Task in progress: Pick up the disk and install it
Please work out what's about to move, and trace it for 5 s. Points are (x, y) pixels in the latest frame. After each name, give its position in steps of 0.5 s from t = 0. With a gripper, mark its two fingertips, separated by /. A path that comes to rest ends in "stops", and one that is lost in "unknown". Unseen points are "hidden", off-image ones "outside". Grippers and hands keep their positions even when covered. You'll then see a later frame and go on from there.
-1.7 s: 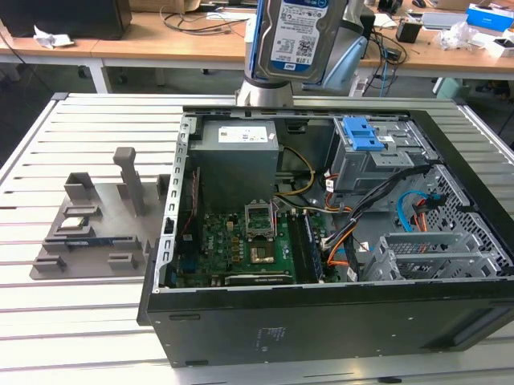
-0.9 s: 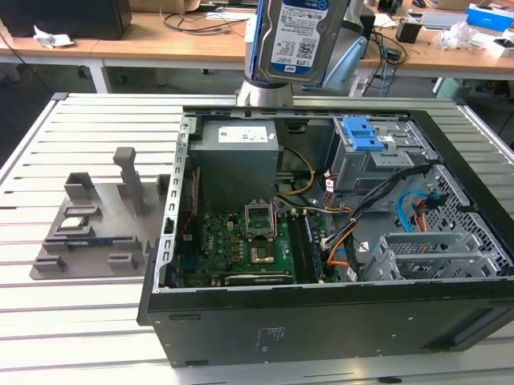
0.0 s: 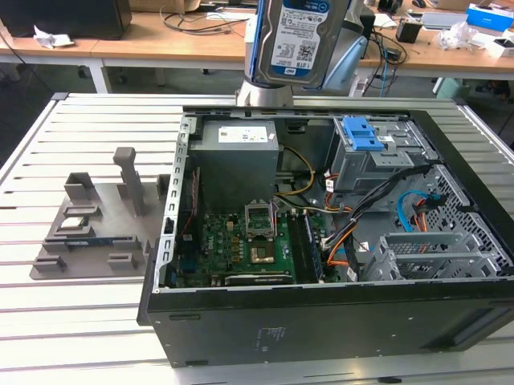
hard disk in blue caddy: (297, 26) (298, 28) (298, 30) (300, 33) (302, 37) (304, 44) (305, 49) (306, 52) (307, 55) (308, 58) (310, 66)
gripper: outside/(299, 5) outside/(299, 7) (296, 2)/(299, 9) (296, 4)/(300, 12) (298, 9)/(301, 17) (301, 16)/(304, 25) (302, 21)/(306, 30) (303, 24)/(307, 33) (304, 26)/(308, 36) (304, 29)/(309, 39) (307, 37)/(311, 47)

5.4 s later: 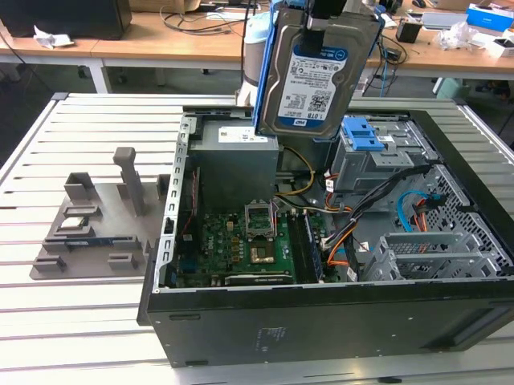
hard disk in blue caddy: (312, 72) (316, 87) (321, 100) (332, 126) (340, 147) (349, 159) (365, 162) (396, 165) (427, 168) (444, 173) (452, 179)
gripper: (309, 44)/(314, 56) (313, 55)/(318, 68) (318, 71)/(324, 85) (326, 91)/(333, 107) (336, 119)/(344, 139) (342, 127)/(351, 148) (363, 132)/(374, 153) (401, 135)/(415, 156) (431, 139)/(446, 160) (442, 145)/(458, 165) (452, 150)/(468, 170)

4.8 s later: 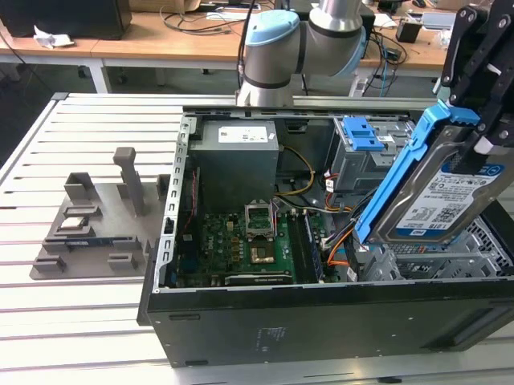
hard disk in blue caddy: (451, 176) (454, 182) (459, 184) (468, 182) (476, 180) (485, 178) (484, 181) (483, 183) (482, 186) (479, 189) (473, 197)
gripper: (449, 148)/(465, 168) (453, 154)/(469, 174) (460, 157)/(477, 177) (473, 153)/(490, 173) (482, 151)/(498, 169) (485, 151)/(502, 169) (485, 151)/(502, 169) (483, 155)/(500, 174) (482, 158)/(497, 177) (481, 162)/(496, 180) (475, 169)/(490, 188)

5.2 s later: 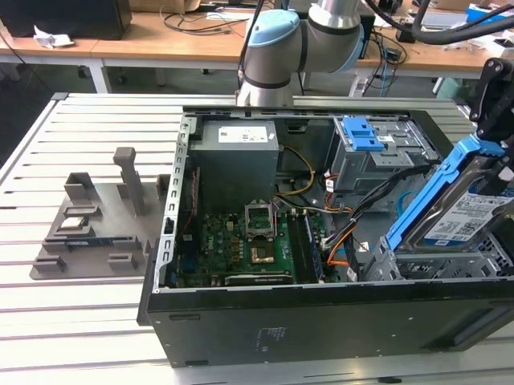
hard disk in blue caddy: (470, 200) (460, 209) (450, 220) (440, 235) (430, 250) (419, 265) (415, 271) stops
gripper: (473, 172)/(487, 191) (464, 183)/(478, 202) (454, 189)/(466, 207) (445, 192)/(457, 210) (438, 201)/(449, 219) (436, 198)/(450, 222) (442, 209)/(444, 212) (442, 210)/(443, 211) (447, 210)/(447, 210) (461, 209)/(462, 209) (474, 206)/(474, 206)

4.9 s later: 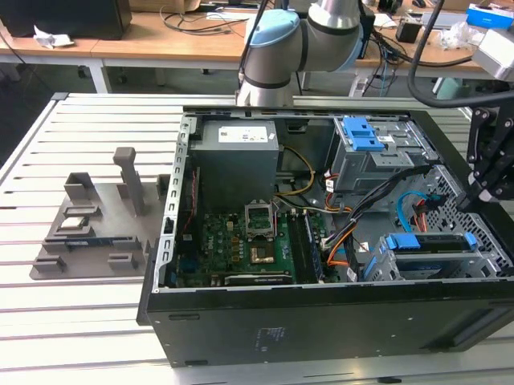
gripper: (472, 206)/(472, 207) (479, 204)/(480, 204) (488, 202)/(488, 202) (485, 204)/(485, 204) (480, 203)/(480, 203) (465, 198)/(466, 198) (456, 193)/(456, 193) (452, 192)/(453, 193) (451, 190)/(454, 195) (448, 187)/(455, 198) (443, 189)/(450, 200)

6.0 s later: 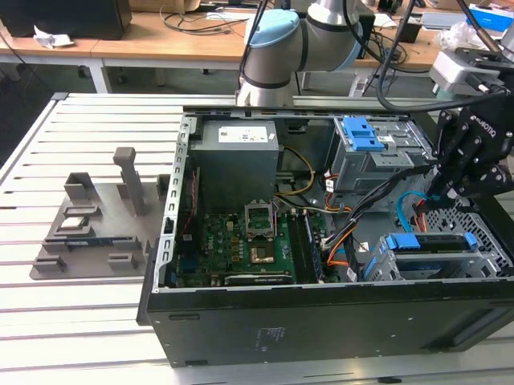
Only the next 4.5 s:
gripper: (436, 194)/(443, 205) (437, 197)/(440, 202) (440, 203)/(443, 207) (448, 215)/(450, 219) (450, 221)/(453, 225) (451, 225)/(454, 229) (452, 227)/(454, 232) (451, 229)/(454, 234) stops

